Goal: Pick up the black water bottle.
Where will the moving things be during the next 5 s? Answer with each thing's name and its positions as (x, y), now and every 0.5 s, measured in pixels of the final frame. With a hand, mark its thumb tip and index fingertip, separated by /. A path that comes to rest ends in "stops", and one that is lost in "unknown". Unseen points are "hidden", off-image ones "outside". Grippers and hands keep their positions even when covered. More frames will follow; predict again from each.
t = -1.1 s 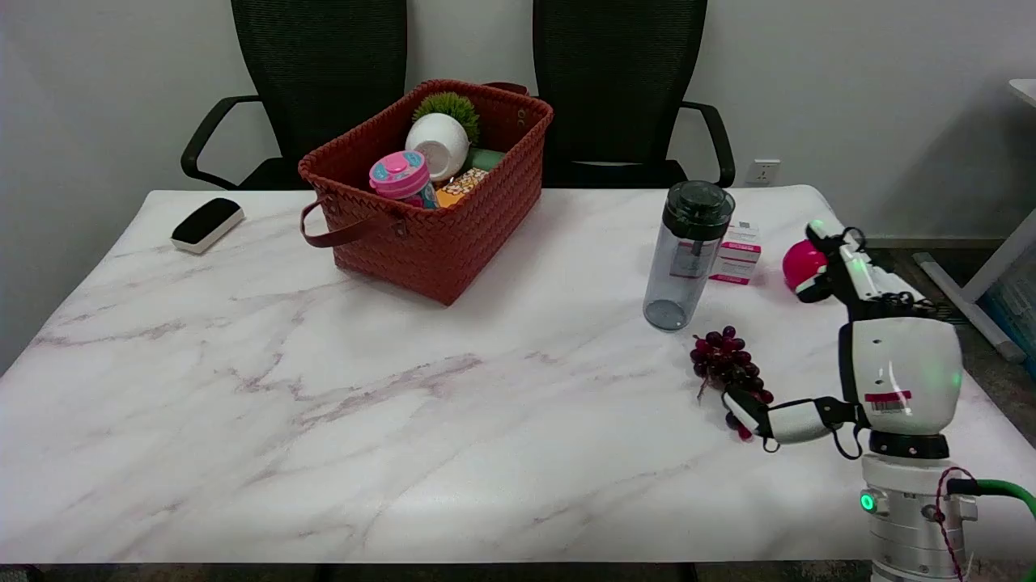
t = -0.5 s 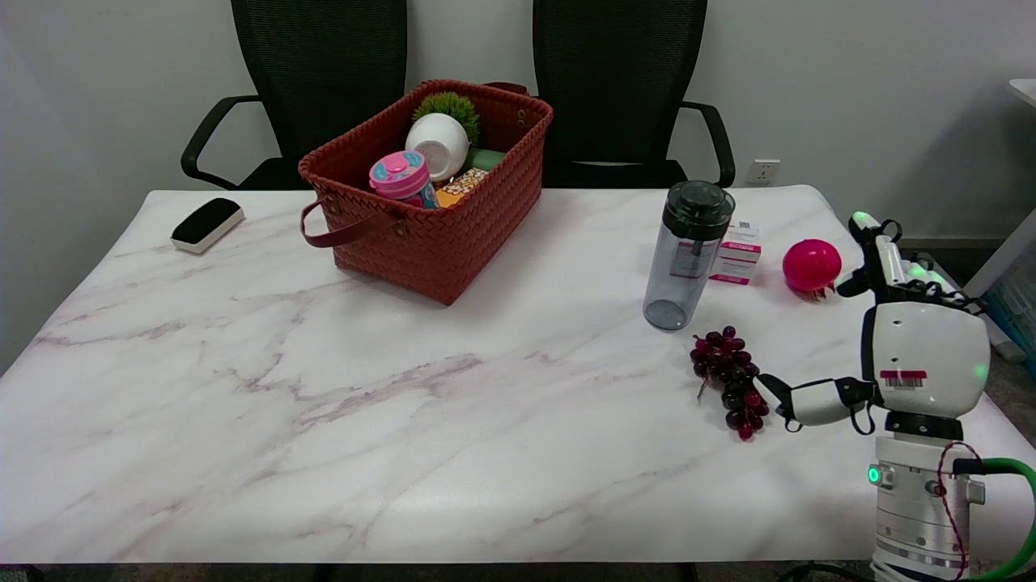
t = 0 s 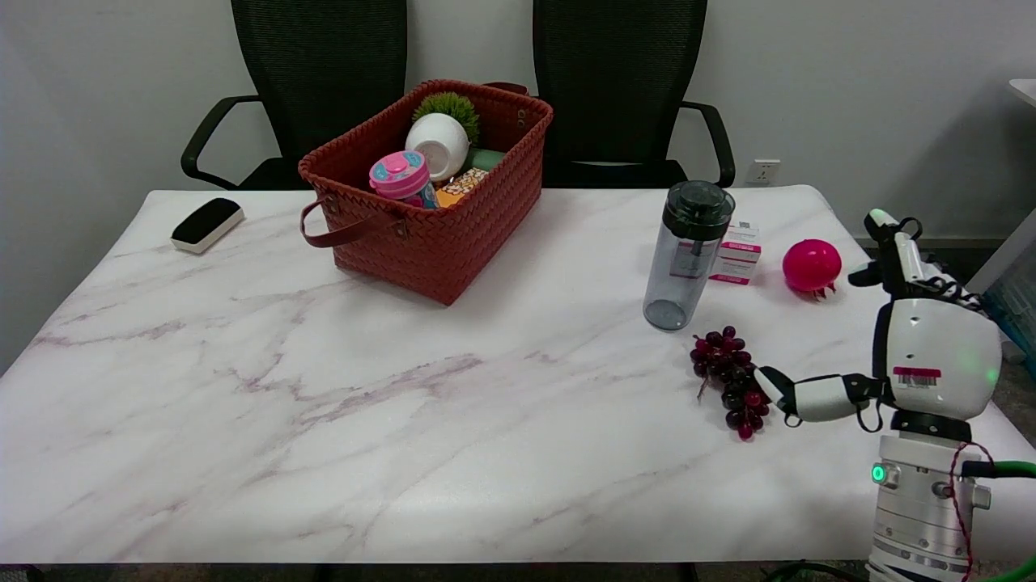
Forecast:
five-fingered robot hand: (758, 372)/(869, 218) (749, 336)/(856, 230) (727, 331)/(801, 254) (727, 327)/(771, 255) (716, 312)/(749, 244) (704, 297)/(727, 233) (694, 287)/(710, 226) (685, 286)/(701, 226) (669, 289)/(691, 231) (660, 280)/(684, 239) (659, 278)/(682, 243)

